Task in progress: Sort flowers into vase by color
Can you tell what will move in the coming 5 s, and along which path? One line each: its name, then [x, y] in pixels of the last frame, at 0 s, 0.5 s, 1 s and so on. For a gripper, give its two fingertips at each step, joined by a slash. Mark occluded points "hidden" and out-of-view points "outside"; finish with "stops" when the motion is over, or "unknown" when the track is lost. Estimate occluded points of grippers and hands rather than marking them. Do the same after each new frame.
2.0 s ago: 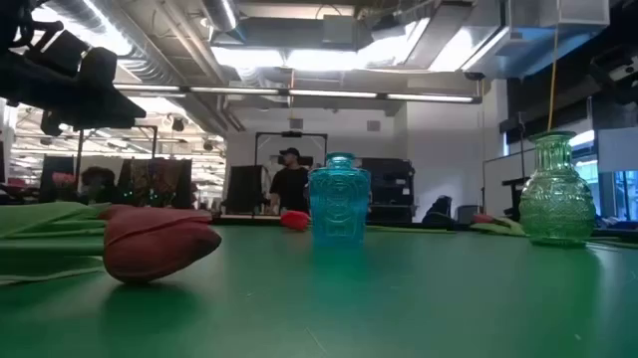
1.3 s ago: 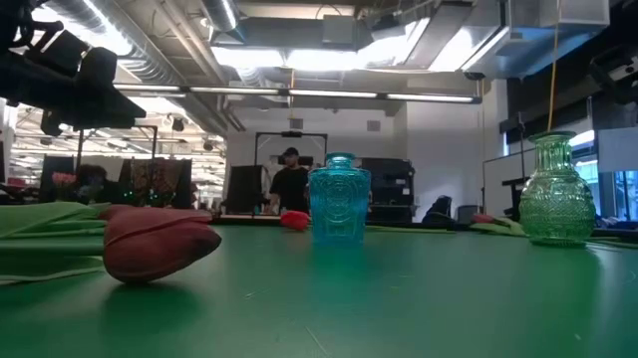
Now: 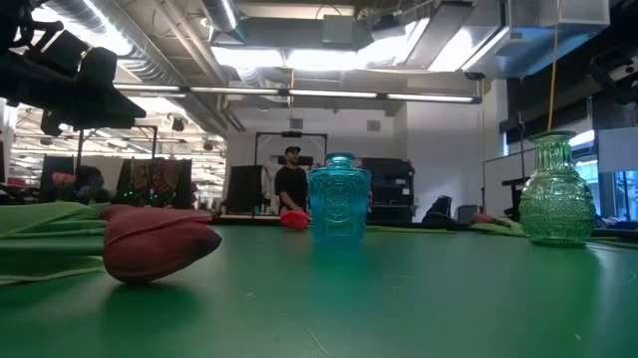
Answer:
robot's left gripper: [135, 120]/[145, 114] [135, 120]/[145, 114] [135, 120]/[145, 114] [135, 120]/[145, 114] [135, 120]/[145, 114] [151, 98]/[157, 82] [143, 7]/outside [144, 17]/outside [145, 22]/[126, 2] [145, 23]/outside [147, 32]/[129, 10]
robot's right gripper: outside outside outside [510, 51]/[510, 51] [500, 37]/[500, 37] [505, 27]/[505, 27] [483, 1]/[483, 1] [395, 49]/[396, 50] [354, 127]/[360, 129] [344, 182]/[350, 181] [345, 213]/[350, 210]

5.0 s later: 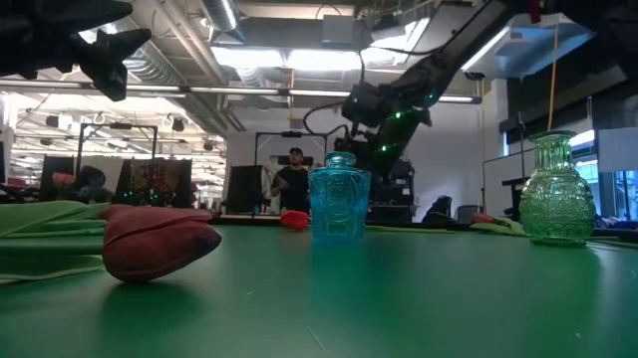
red tulip with green stem: [347, 225] [347, 225] [347, 223] [338, 147] [330, 71] [320, 21] [324, 39] [328, 55] [325, 58] [318, 64] [312, 74]
robot's left gripper: [147, 32]/[129, 10] [151, 38]/[136, 17] [151, 38]/[136, 16] [151, 37]/[136, 16] [151, 38]/[136, 17] [151, 42]/[135, 21] [151, 45]/[135, 24] [151, 45]/[135, 24] [151, 40]/[135, 18] [148, 25]/[131, 2] [145, 18]/outside
robot's right gripper: [345, 213]/[350, 210] [340, 229]/[345, 225] [340, 225]/[341, 225] [308, 133]/[308, 133] outside outside outside outside [307, 9]/[307, 9] [305, 41]/[307, 44] [302, 50]/[310, 62]

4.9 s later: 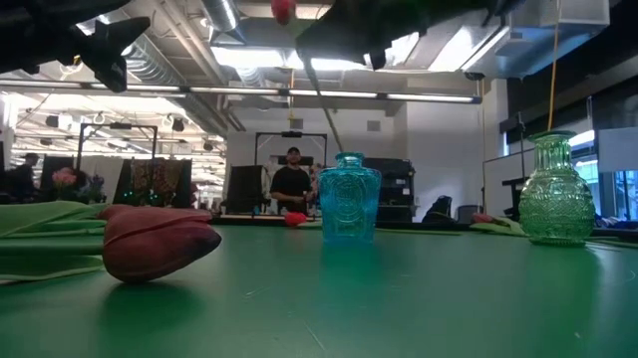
red tulip with green stem: [351, 225] [351, 225] [351, 225] [351, 225] [351, 225] [356, 150] [360, 76] [365, 19] [366, 33] [356, 46] [348, 56]
robot's left gripper: [145, 19]/outside [145, 19]/outside [146, 20]/outside [147, 26]/[129, 5] [149, 36]/[132, 16] [149, 34]/[132, 13] [149, 35]/[132, 14] [146, 34]/[128, 12] [138, 25]/[116, 1] [142, 29]/[121, 7] [142, 27]/[121, 5]
robot's right gripper: [296, 46]/[304, 57] [340, 35]/[345, 46] [394, 105]/[405, 104] [350, 181]/[363, 183] [350, 225]/[359, 223] [353, 230]/[355, 229] [338, 148]/[339, 149] outside outside [342, 7]/[343, 8] [337, 13]/[337, 13]

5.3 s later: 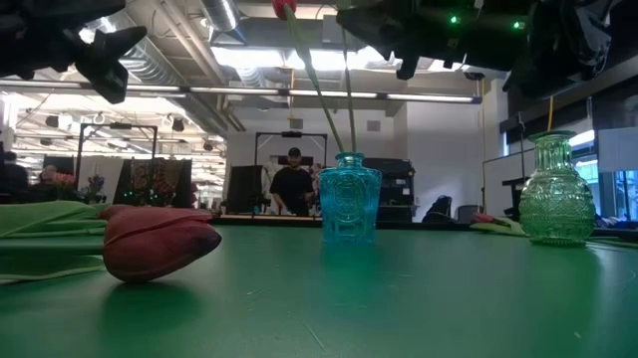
red tulip with green stem: [346, 58] [338, 62] [327, 72] stops
red tulip with green stem: hidden hidden hidden hidden hidden hidden [105, 216] hidden hidden [138, 55] [146, 55]
robot's left gripper: [142, 29]/[122, 5] [142, 42]/[123, 19] [147, 61]/[131, 40] [165, 138]/[161, 124] [176, 191]/[186, 187] [165, 222]/[176, 221] [165, 230]/[169, 230] [214, 115]/[214, 114] outside outside outside
robot's right gripper: [334, 21]/[334, 21] [326, 50]/[326, 51] [331, 35]/[338, 46] outside outside outside outside outside outside outside outside

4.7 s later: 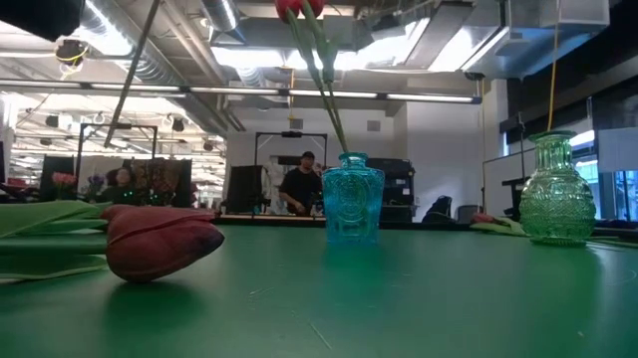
red tulip with green stem: [138, 55] [151, 55] [168, 54] [297, 54] [374, 55] [374, 55] [364, 58] [363, 66] [365, 74] [366, 80] [366, 80]
robot's left gripper: outside outside outside [185, 3]/outside [191, 51]/[193, 42] [196, 58]/[199, 50] [196, 58]/[200, 49] [207, 79]/[215, 69] [166, 146]/[181, 144] [126, 185]/[144, 188] [109, 215]/[122, 219]
robot's right gripper: outside outside outside outside outside outside outside [365, 15]/[370, 24] outside/[396, 4] outside outside

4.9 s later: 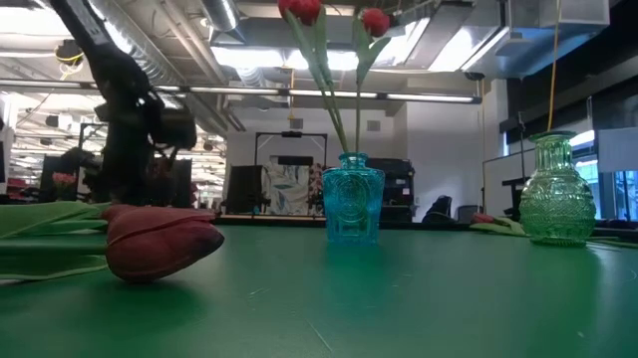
red tulip with green stem: [140, 221] [140, 221] [140, 221] [136, 209] [166, 73] [168, 34] [179, 29] [216, 39] [285, 44] [371, 40] [376, 65]
robot's left gripper: [109, 208]/[123, 213] [137, 222]/[149, 224] [158, 221]/[170, 222] [161, 212]/[162, 213] [187, 73]/[188, 73] outside outside outside outside outside outside

